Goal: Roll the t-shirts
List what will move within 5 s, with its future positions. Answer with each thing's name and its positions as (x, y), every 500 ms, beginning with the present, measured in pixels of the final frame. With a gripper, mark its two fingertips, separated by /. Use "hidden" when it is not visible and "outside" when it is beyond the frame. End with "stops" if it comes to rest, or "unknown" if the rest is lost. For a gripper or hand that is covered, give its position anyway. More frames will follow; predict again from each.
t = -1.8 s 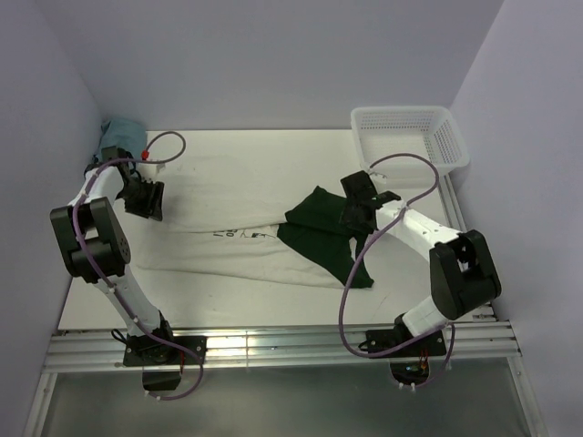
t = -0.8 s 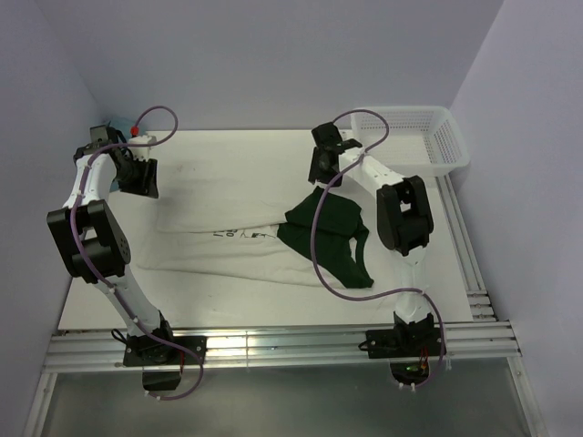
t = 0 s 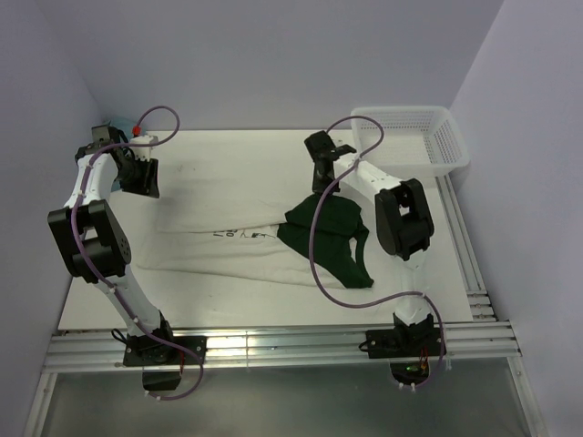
robot's left gripper: (148, 194)/(159, 195) (149, 195)/(160, 196) (154, 199)/(164, 201) (170, 198)/(182, 202) (228, 190)/(239, 197) (259, 192)/(270, 200) (259, 190)/(271, 198) (276, 203)/(287, 213) (285, 243)/(292, 252) (293, 246)/(302, 256) (303, 247)/(313, 258)
robot's right gripper: (324, 195)/(324, 195) (316, 207)/(316, 207) (308, 250)/(308, 250) (301, 261)/(311, 262) (330, 237)/(337, 240) (331, 224)/(342, 227) (330, 229)/(334, 230) (343, 246)/(343, 246) (348, 267)/(348, 267) (344, 263)/(344, 263) (345, 262)/(345, 262)

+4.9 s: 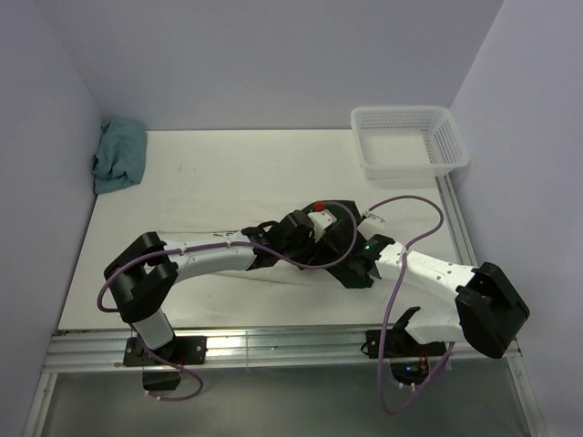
robot's left gripper: (303, 247)/(313, 257) (303, 249)/(313, 260) (303, 259)/(312, 269) (304, 261)/(304, 261) (297, 251)/(297, 251) (279, 231)/(279, 231) (258, 214)/(258, 214) stops
robot's right gripper: (345, 262)/(345, 262) (346, 262)/(346, 262) (346, 261)/(346, 261) (345, 260)/(345, 260) (349, 264)/(349, 264) (350, 268)/(354, 270) (316, 258)/(324, 262) (307, 252)/(316, 257) (308, 255)/(316, 260) (307, 256)/(315, 260) (309, 261)/(317, 266)

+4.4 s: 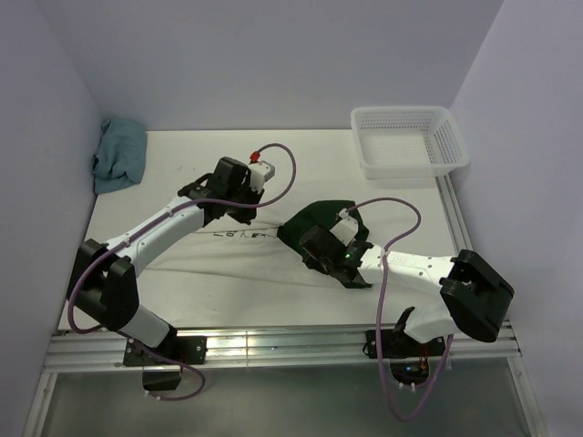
robot's right gripper: (307, 256)/(315, 260) (308, 260)/(316, 264) (309, 261)/(316, 265) (311, 261)/(311, 261) (289, 255)/(289, 255) (305, 258)/(310, 260) (319, 255)/(326, 259) (319, 248)/(326, 251) (320, 250)/(320, 250) (313, 245)/(313, 245) (297, 245)/(297, 245)

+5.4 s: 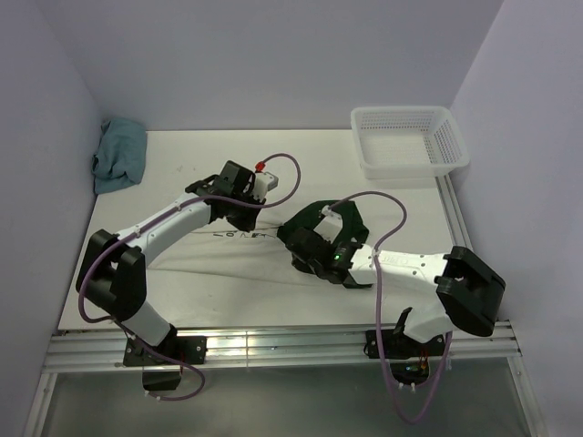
robot's left gripper: (254, 228)/(254, 228) (256, 229)/(256, 229) (261, 234)/(261, 234) (283, 236)/(284, 237) (296, 246)/(299, 249) (295, 253)/(296, 254) (293, 255)/(293, 255) (290, 252)/(291, 252) (244, 201)/(248, 204) (207, 200)/(214, 203) (183, 201)/(191, 204)
robot's right gripper: (298, 256)/(298, 256) (296, 241)/(296, 241) (303, 266)/(317, 271) (324, 264)/(328, 266) (326, 266)/(338, 271) (336, 274)/(336, 274) (349, 281)/(349, 281) (350, 273)/(355, 279) (359, 241)/(373, 255) (344, 221)/(367, 231) (343, 238)/(367, 246)

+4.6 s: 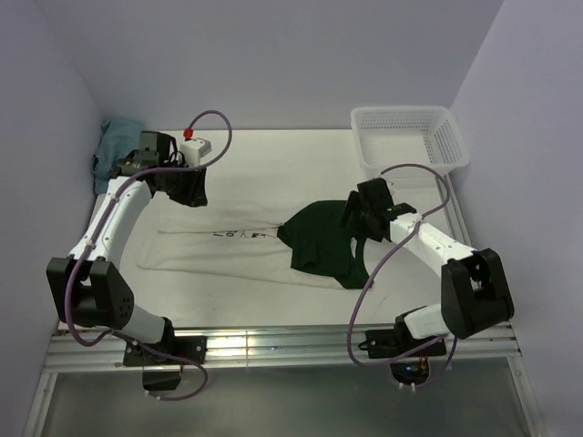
white and green t-shirt: (259, 240) (259, 240) (262, 242) (291, 245) (316, 246) (321, 246) stops
robot's left gripper: (200, 200)/(207, 202) (181, 201)/(189, 204) (178, 201)/(185, 203) (179, 203)/(186, 205) (182, 212)/(189, 213) (207, 217)/(213, 219) (216, 227)/(225, 230) (220, 227)/(228, 229) (226, 229)/(227, 229) (224, 226)/(224, 226) (218, 220)/(218, 220)
robot's right gripper: (342, 225)/(366, 234) (344, 242)/(367, 250) (357, 248)/(357, 248) (394, 249)/(394, 249) (416, 248)/(433, 256) (399, 223)/(418, 237) (370, 226)/(389, 238) (363, 237)/(383, 249) (365, 254)/(384, 267) (364, 267)/(384, 279) (370, 272)/(380, 279)

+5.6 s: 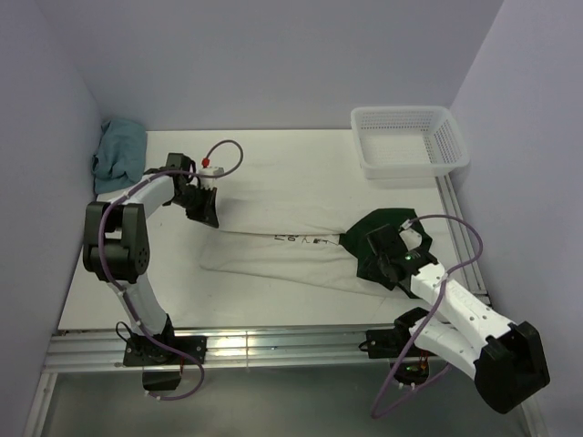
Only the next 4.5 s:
white and green t-shirt: (321, 246) (321, 246) (321, 246) (321, 246) (321, 246) (319, 246) (307, 249) (306, 249) (310, 249) (313, 249)
robot's left gripper: (218, 226)/(218, 226) (211, 227)/(221, 229) (212, 197)/(224, 199) (220, 209)/(230, 211) (225, 212)/(233, 213) (228, 215)/(228, 215) (209, 223)/(209, 223) (206, 222)/(206, 222) (211, 217)/(211, 217) (215, 215)/(225, 217)
robot's right gripper: (365, 270)/(380, 280) (344, 256)/(359, 265) (250, 234)/(266, 238) (206, 247)/(221, 248) (204, 256)/(220, 257) (212, 262)/(214, 262) (196, 280)/(197, 279) (200, 277)/(201, 277) (215, 273)/(216, 274) (220, 276)/(221, 276)

